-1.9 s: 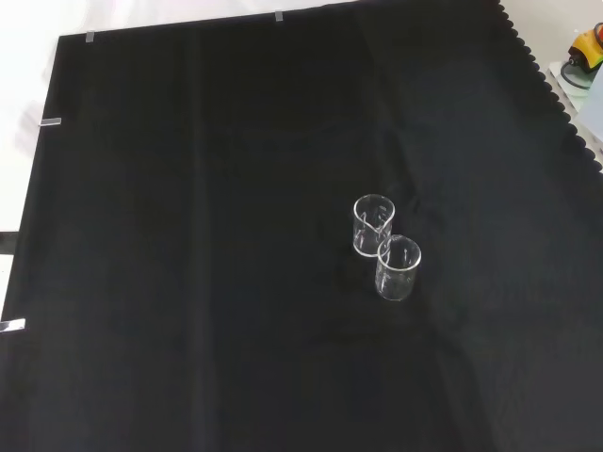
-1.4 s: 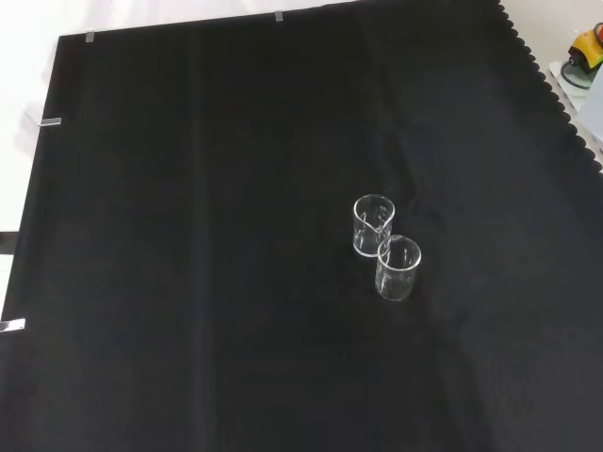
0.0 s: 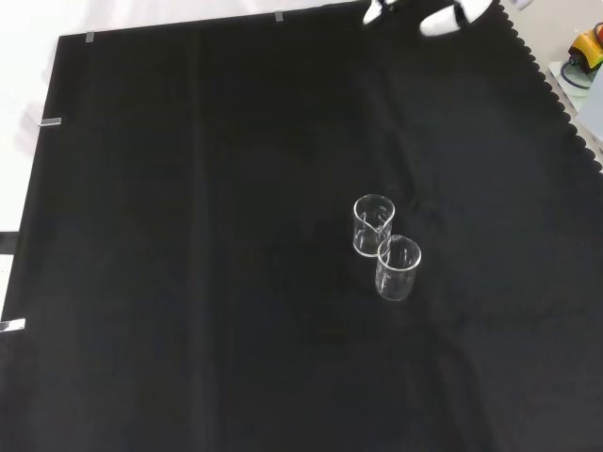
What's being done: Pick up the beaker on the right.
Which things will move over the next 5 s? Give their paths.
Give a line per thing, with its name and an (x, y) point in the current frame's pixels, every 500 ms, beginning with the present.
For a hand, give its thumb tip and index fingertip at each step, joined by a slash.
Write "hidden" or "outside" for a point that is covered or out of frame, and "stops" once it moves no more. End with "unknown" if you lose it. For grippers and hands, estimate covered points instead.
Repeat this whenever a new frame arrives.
white and black robot hand: (422, 30)/(366, 24) (399, 49)/(346, 47) (380, 67)/(330, 68) (367, 83)/(319, 87) (365, 110)/(318, 116) (371, 135)/(319, 138) (385, 159)/(324, 158) (391, 166)/(326, 167) (396, 174)/(328, 176) (400, 181)/(330, 183) (402, 189)/(331, 191)

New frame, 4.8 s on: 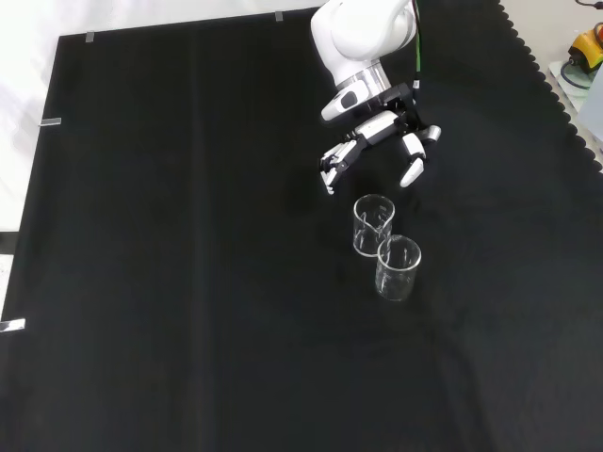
white and black robot hand: (401, 186)/(331, 187) (402, 193)/(333, 197) (402, 199)/(332, 205) (404, 204)/(333, 211) (405, 208)/(335, 217) (405, 208)/(337, 217) (404, 207)/(336, 215) (401, 210)/(335, 217) (400, 216)/(334, 218) (398, 211)/(331, 214) (400, 214)/(333, 219)

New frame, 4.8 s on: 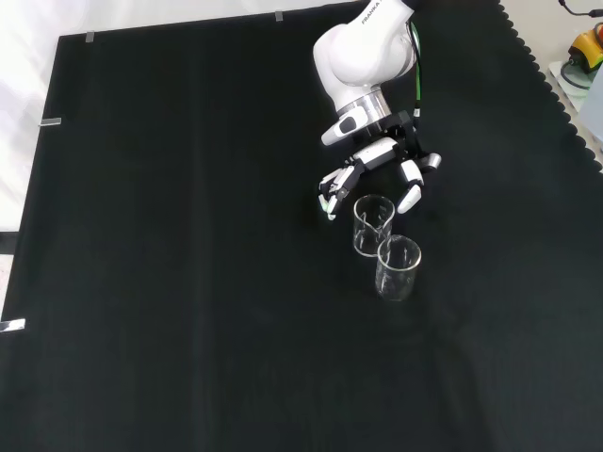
clear glass beaker: (373, 225) (375, 227) (376, 228) (377, 229) (379, 231) (382, 230) (385, 227) (383, 218) (385, 202) (388, 189) (392, 186)
white and black robot hand: (399, 212)/(332, 215) (403, 218)/(336, 225) (407, 224)/(339, 234) (408, 227)/(342, 240) (404, 233)/(354, 242) (405, 237)/(363, 241) (411, 237)/(364, 238) (409, 231)/(361, 230) (412, 215)/(362, 212) (416, 202)/(366, 200) (419, 198)/(370, 199)

